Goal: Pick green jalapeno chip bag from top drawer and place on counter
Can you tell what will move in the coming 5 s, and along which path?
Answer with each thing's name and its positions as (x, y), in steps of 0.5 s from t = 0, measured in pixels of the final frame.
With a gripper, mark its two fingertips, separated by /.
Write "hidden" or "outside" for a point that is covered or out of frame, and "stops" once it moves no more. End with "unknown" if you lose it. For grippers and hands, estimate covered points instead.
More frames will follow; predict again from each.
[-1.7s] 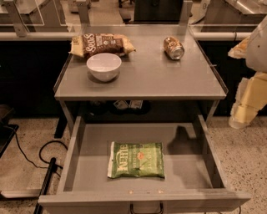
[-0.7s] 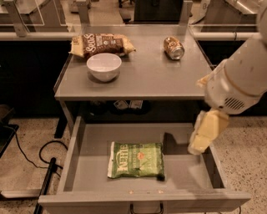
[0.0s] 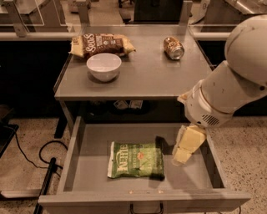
robot gripper: (177, 163)/(178, 99) (157, 171)/(160, 110) (144, 172)/(147, 116) (142, 176)/(146, 120) (140, 177)/(143, 124) (139, 178)/(142, 126) (140, 179)/(143, 129) (141, 180)/(144, 131) (139, 183)/(141, 135) (136, 184)/(138, 138) (135, 181)/(136, 140)

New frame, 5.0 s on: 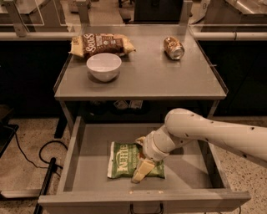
green jalapeno chip bag: (136, 160) (136, 162) (136, 163) (137, 160) (141, 153) (152, 139) (157, 127) (160, 117) (164, 102) (169, 88) (172, 75)
robot gripper: (135, 181)/(136, 140) (133, 171)/(135, 148) (132, 167)/(133, 152) (133, 163)/(134, 150) (136, 155)/(138, 143) (146, 141)/(148, 128) (151, 130)/(154, 116) (153, 119)/(156, 106) (158, 104)/(162, 91) (163, 89)/(168, 76) (166, 77)/(171, 65)

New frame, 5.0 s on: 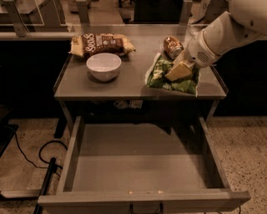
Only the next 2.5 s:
green jalapeno chip bag: (172, 75) (169, 75) (165, 75) (161, 74) stops
robot gripper: (166, 77)/(171, 65) (164, 76)/(169, 65) (160, 75)/(164, 65) (156, 75)/(161, 65) stops

